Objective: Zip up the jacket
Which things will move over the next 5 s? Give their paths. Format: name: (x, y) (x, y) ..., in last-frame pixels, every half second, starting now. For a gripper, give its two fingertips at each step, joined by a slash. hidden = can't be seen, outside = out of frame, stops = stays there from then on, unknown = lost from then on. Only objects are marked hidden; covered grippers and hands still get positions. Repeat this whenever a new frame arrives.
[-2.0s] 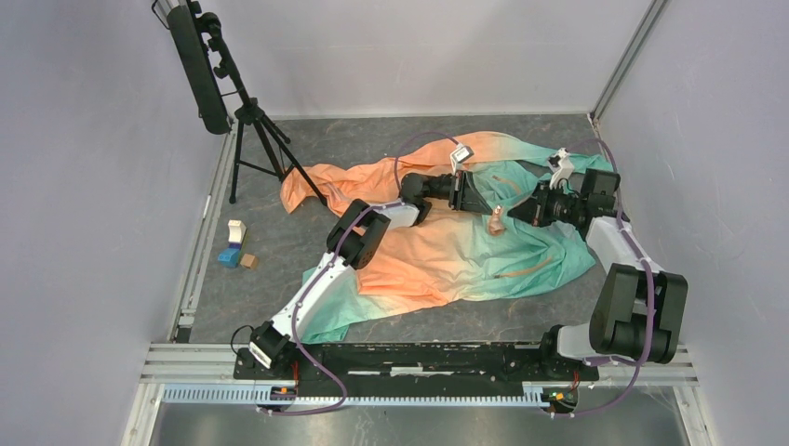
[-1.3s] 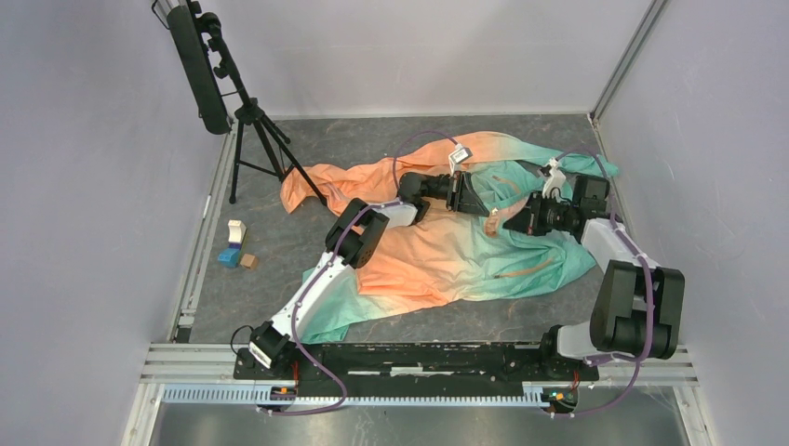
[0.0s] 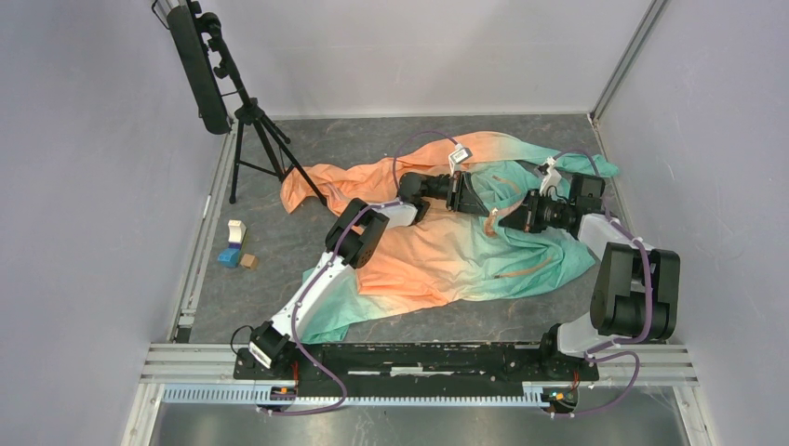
robot's left gripper: (489, 213)/(489, 213) (489, 213)/(489, 213) (489, 213)/(489, 213) (488, 213)/(488, 213) (486, 216)/(486, 216) (486, 216)/(486, 216) (486, 216)/(486, 216) (486, 215)/(486, 215) (487, 214)/(487, 214) (485, 215)/(485, 215) (494, 195)/(494, 195)

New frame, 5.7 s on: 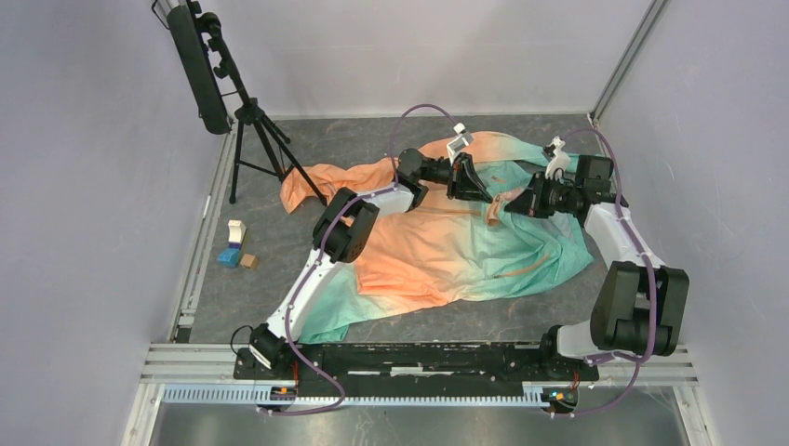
robot's left gripper: (492, 199)/(492, 199) (492, 200)/(492, 200) (492, 201)/(492, 201) (491, 202)/(491, 202) (490, 209)/(490, 209) (490, 207)/(490, 207) (491, 205)/(491, 205) (487, 198)/(488, 204) (474, 197)/(489, 186) (480, 195)/(494, 177) (482, 188)/(499, 173)
robot's right gripper: (507, 207)/(507, 207) (505, 207)/(505, 207) (505, 207)/(505, 207) (505, 207)/(505, 207) (505, 209)/(505, 209) (504, 203)/(504, 203) (505, 198)/(505, 198) (507, 199)/(507, 199) (512, 188)/(512, 188) stops

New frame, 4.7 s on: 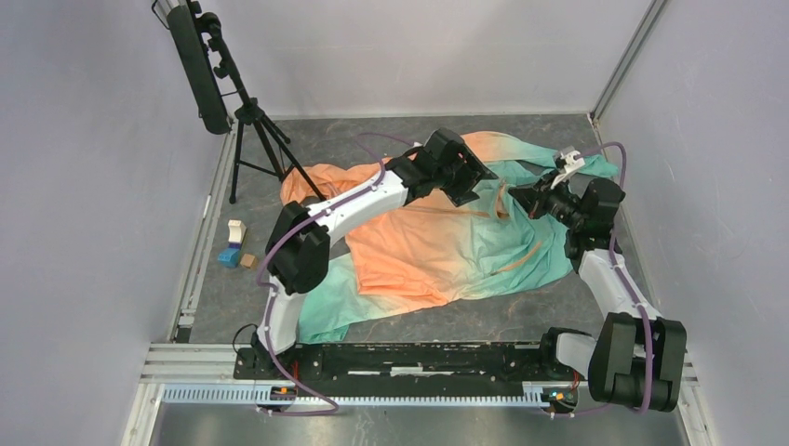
robot's left gripper: (478, 195)/(494, 176) (489, 193)/(506, 181) (491, 194)/(505, 185) (491, 192)/(503, 184) (487, 196)/(500, 187) (484, 198)/(496, 190) (472, 211)/(487, 195) (469, 211)/(484, 217) (478, 194)/(485, 201) (484, 192)/(490, 198) (484, 197)/(489, 202)

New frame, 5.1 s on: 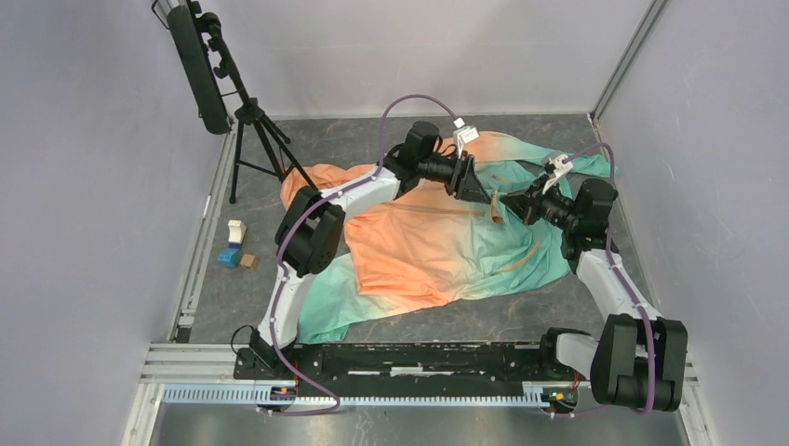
robot's left gripper: (485, 197)/(490, 201) (491, 197)/(495, 201) (492, 201)/(495, 204) (495, 204)/(495, 205) (502, 200)/(504, 201) (491, 220)/(491, 220) (496, 192)/(499, 181) (507, 178)/(505, 167) (504, 175)/(503, 167) (511, 176)/(509, 167) (514, 174)/(513, 170)
robot's right gripper: (501, 197)/(501, 197) (501, 197)/(501, 197) (501, 197)/(501, 197) (501, 196)/(501, 196) (510, 188)/(510, 188) (548, 163)/(548, 163) (528, 176)/(528, 176) stops

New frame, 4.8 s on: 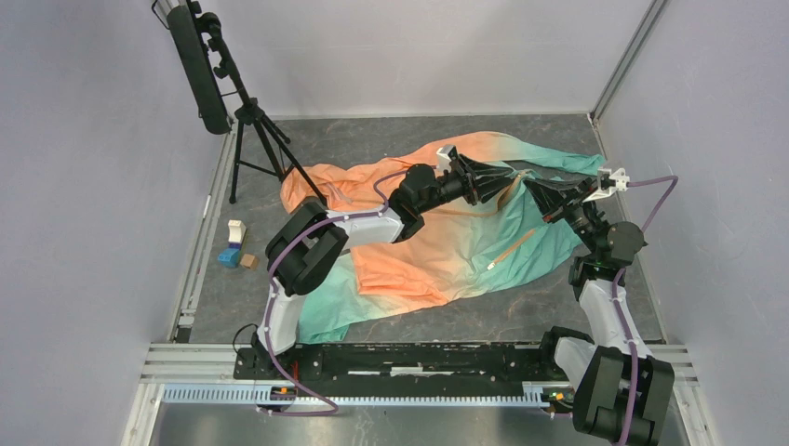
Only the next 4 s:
robot's left gripper: (513, 178)/(512, 170) (514, 172)/(514, 172) (520, 179)/(520, 179) (512, 198)/(512, 198) (504, 213)/(504, 213) (458, 227)/(458, 227) (355, 217)/(355, 217) (326, 227)/(329, 226) (329, 200)/(359, 196)
robot's right gripper: (527, 177)/(527, 177) (528, 177)/(528, 177) (533, 176)/(533, 176) (530, 191)/(530, 191) (560, 171)/(560, 171) (617, 201)/(617, 201) (625, 208)/(625, 208) (604, 205)/(619, 212) (546, 164)/(585, 166)

